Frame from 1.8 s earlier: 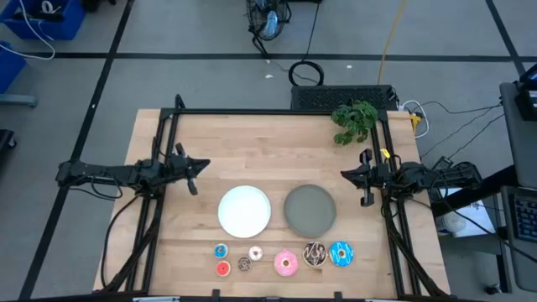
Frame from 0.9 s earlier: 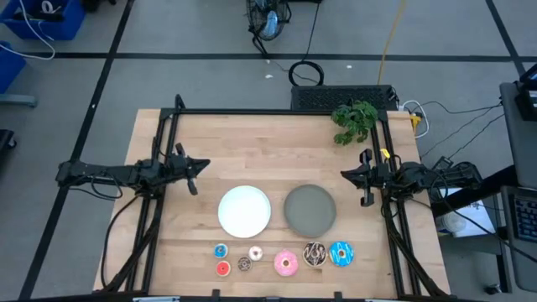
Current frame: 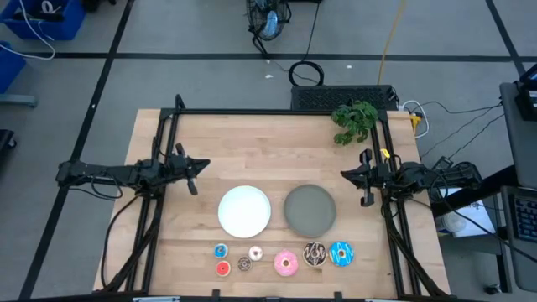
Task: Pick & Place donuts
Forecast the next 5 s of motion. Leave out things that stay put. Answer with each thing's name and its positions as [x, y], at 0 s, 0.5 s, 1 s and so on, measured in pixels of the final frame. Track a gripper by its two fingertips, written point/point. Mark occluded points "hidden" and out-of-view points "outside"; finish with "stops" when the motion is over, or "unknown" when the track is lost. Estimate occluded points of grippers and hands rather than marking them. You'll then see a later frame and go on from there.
robot's left gripper: [211, 160]/[211, 161] [211, 160]/[211, 161] [210, 158]/[210, 159] [215, 164]/[215, 165] [222, 192]/[222, 192] [223, 232]/[223, 233] [215, 233]/[217, 244] [219, 237]/[221, 249] [219, 240]/[220, 251] [221, 243]/[222, 251] [222, 246]/[222, 247]

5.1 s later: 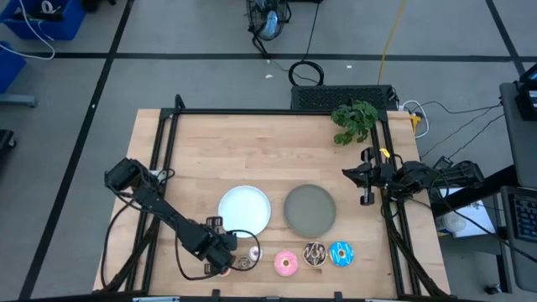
robot's left gripper: [222, 246]/[222, 246] [226, 232]/[226, 233] [239, 197]/[239, 198] [238, 203]/[238, 206] [239, 194]/[240, 207] [230, 234]/[230, 241] [224, 255]/[224, 255] [226, 256]/[226, 269] [224, 257]/[224, 271] [226, 259]/[225, 272] [226, 265]/[226, 266]

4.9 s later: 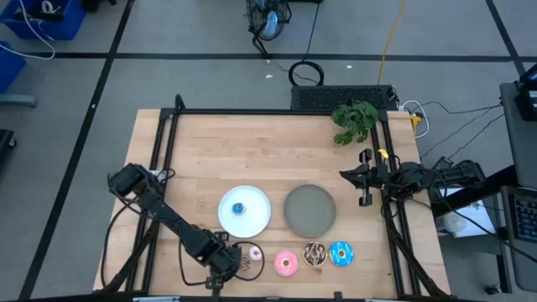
robot's left gripper: [225, 266]/[225, 267] [234, 238]/[234, 239] [230, 220]/[230, 221] [231, 218]/[231, 225] [238, 211]/[237, 226] [253, 219]/[252, 229] [248, 228]/[248, 229] [247, 225]/[247, 225] [258, 232]/[258, 233] [261, 252]/[260, 253] [264, 243]/[263, 245]

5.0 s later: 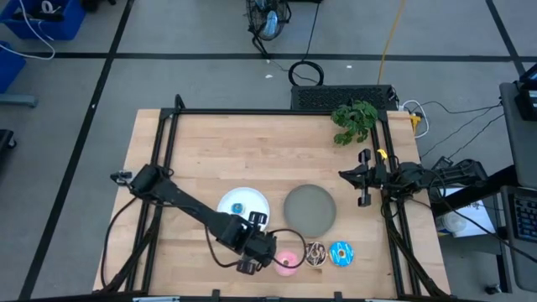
robot's left gripper: [264, 243]/[263, 245] [263, 246]/[260, 254] [262, 245]/[258, 255] [258, 243]/[255, 253] [259, 249]/[257, 255] [255, 250]/[254, 250] [259, 220]/[259, 221] [255, 209]/[255, 209] [255, 207]/[255, 208] [256, 203]/[254, 208] [257, 196]/[254, 209]

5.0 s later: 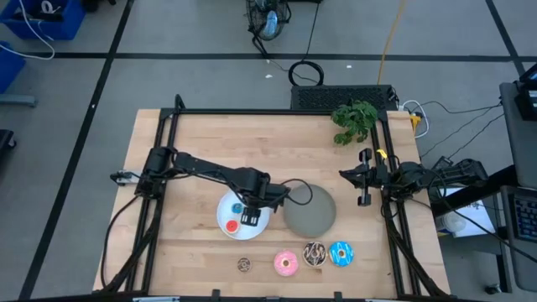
robot's left gripper: [257, 196]/[254, 209] [256, 197]/[253, 207] [233, 218]/[233, 218] [237, 231]/[237, 231] [238, 232]/[238, 232] [245, 243]/[245, 244] [246, 251]/[245, 253] [251, 257]/[249, 265] [250, 258]/[247, 269] stops

